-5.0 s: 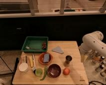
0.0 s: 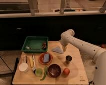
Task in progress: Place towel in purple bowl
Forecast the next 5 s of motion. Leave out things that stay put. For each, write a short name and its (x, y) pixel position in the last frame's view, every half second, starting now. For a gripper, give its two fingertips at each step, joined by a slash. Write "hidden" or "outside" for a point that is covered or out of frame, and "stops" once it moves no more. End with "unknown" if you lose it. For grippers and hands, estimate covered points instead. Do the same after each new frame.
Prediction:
robot's right gripper: (64, 51)/(59, 42) (64, 51)/(59, 42) (63, 51)/(59, 43) (63, 52)/(59, 44) (64, 52)/(60, 44) (64, 52)/(60, 44) (64, 53)/(60, 45) (64, 53)/(60, 45) (64, 53)/(60, 46) stops

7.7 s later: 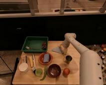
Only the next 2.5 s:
robot's right gripper: (65, 54)/(60, 47) (65, 54)/(60, 47) (64, 54)/(60, 47) (62, 53)/(59, 48) (62, 53)/(57, 46) (62, 54)/(57, 47)

